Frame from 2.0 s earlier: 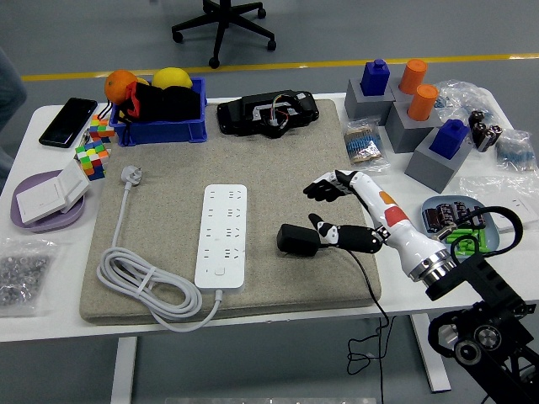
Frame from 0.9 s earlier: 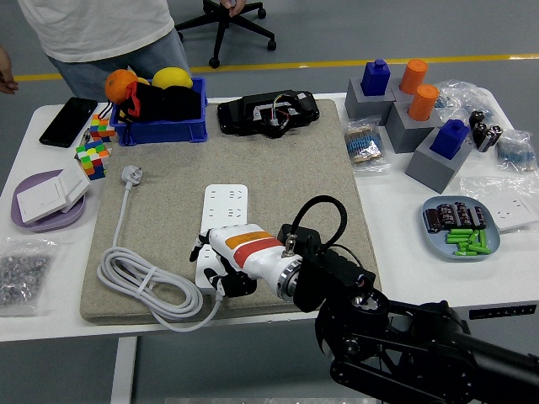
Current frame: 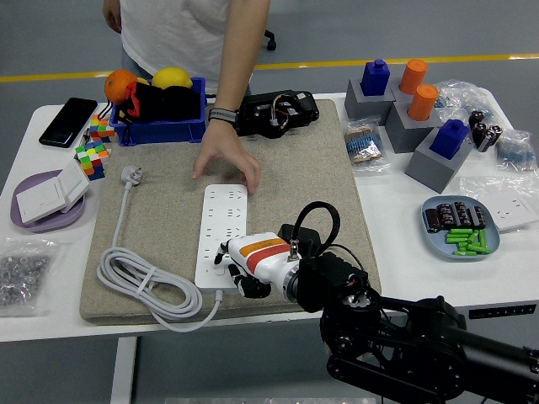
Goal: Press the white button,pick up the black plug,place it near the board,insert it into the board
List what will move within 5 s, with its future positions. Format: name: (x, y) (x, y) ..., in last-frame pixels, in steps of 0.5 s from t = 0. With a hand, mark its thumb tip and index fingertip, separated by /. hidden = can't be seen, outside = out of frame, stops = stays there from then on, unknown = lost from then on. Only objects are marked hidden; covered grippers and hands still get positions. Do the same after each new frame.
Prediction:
white and black robot hand: (231, 266)/(216, 263) (234, 273)/(219, 268) (224, 261)/(206, 255) (218, 228)/(200, 219) (246, 217)/(233, 204) (274, 239)/(267, 214) (288, 247)/(285, 220) (293, 250)/(297, 226) (293, 250)/(292, 235) (294, 250)/(296, 230) (295, 252)/(293, 226)
human hand on the left: (120, 25)/(120, 33) (131, 33)/(127, 41) (129, 32)/(127, 44) (132, 36)/(130, 48) (131, 37)/(128, 48) (126, 36)/(124, 48) stops
human hand on the right: (195, 177)/(251, 193) (199, 191)/(250, 200) stops

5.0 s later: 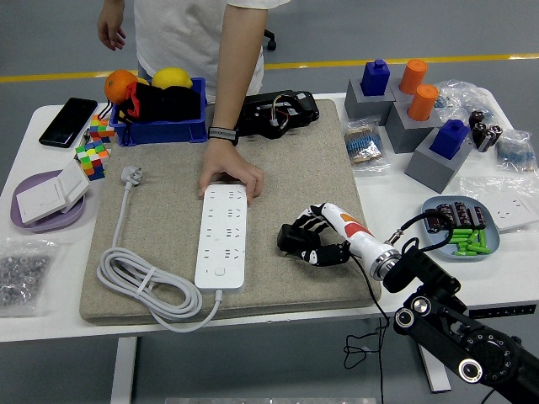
black plug adapter: (298, 241) (298, 241) (298, 241) (297, 241) (297, 241) (297, 241) (296, 242) (298, 248) (300, 251) (301, 256) (301, 256)
white and black robot hand: (295, 252)/(293, 226) (295, 252)/(291, 226) (295, 249)/(291, 223) (292, 251)/(289, 225) (286, 247)/(281, 223) (287, 250)/(281, 226) (286, 255)/(281, 228) (286, 257)/(281, 232) (288, 253)/(284, 230) (290, 258)/(286, 236) (286, 259)/(280, 235)

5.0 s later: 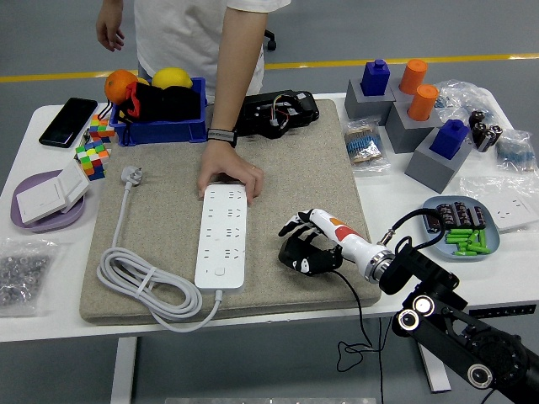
white and black robot hand: (286, 259)/(280, 235) (287, 260)/(285, 217) (297, 266)/(299, 233) (297, 271)/(303, 241) (292, 274)/(298, 242) (296, 274)/(292, 248) (299, 270)/(296, 247) (299, 269)/(296, 247) (297, 271)/(296, 249) (296, 273)/(294, 247) (294, 268)/(291, 242)

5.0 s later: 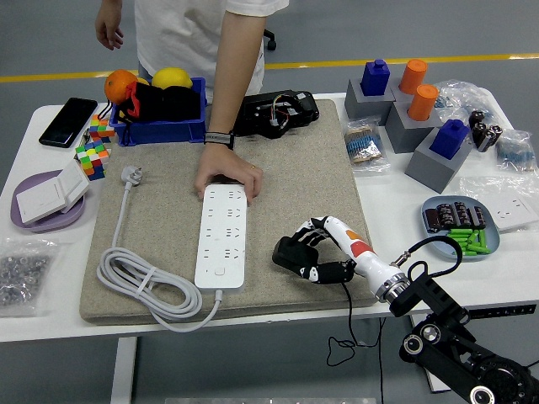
black plug adapter: (295, 256) (295, 259) (294, 262) (295, 261) (296, 251) (271, 236) (237, 239) (229, 238) (231, 243) (235, 244) (238, 245)
white and black robot hand: (294, 268)/(291, 242) (295, 272)/(293, 244) (293, 277)/(291, 249) (293, 277)/(291, 246) (295, 265)/(293, 235) (275, 251)/(266, 219) (242, 253)/(230, 223) (234, 252)/(221, 222) (235, 256)/(222, 227) (239, 257)/(225, 229) (242, 257)/(228, 229)
human hand on the left: (123, 36)/(120, 47) (75, 75)/(69, 83) (48, 107)/(32, 118) (46, 116)/(24, 130) stops

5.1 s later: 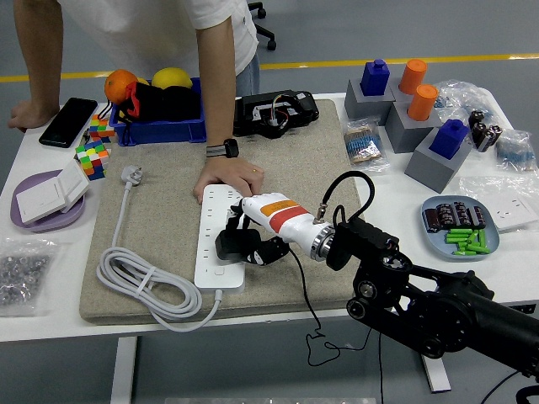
white and black robot hand: (243, 257)/(229, 229) (244, 257)/(232, 229) (245, 256)/(232, 229) (247, 255)/(232, 229) (247, 257)/(231, 230) (246, 256)/(230, 228) (247, 245)/(232, 216) (236, 266)/(230, 226) (232, 282)/(230, 239) (231, 285)/(229, 243) (225, 288)/(223, 247)

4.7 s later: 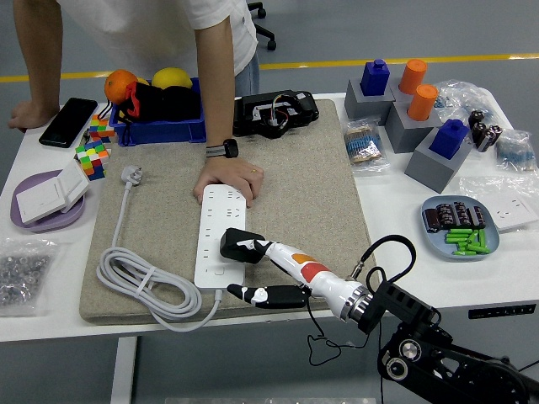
white and black robot hand: (229, 288)/(227, 246) (222, 289)/(221, 247) (211, 295)/(209, 252) (202, 298)/(199, 254) (196, 293)/(192, 248) (209, 252)/(206, 204) (269, 197)/(272, 152) (326, 183)/(330, 146) (349, 174)/(353, 143) (350, 183)/(355, 156) (343, 203)/(349, 176)
human hand on the left: (46, 116)/(24, 130) (46, 116)/(24, 130) (46, 116)/(24, 130) (46, 116)/(24, 130) (44, 116)/(24, 130) (35, 114)/(24, 130) outside outside outside outside outside
human hand on the right: (200, 202)/(250, 207) (200, 202)/(250, 207) (200, 202)/(250, 207) (200, 202)/(250, 207) (199, 202)/(250, 206) (177, 162)/(221, 164) (91, 9)/(104, 2) outside outside outside outside

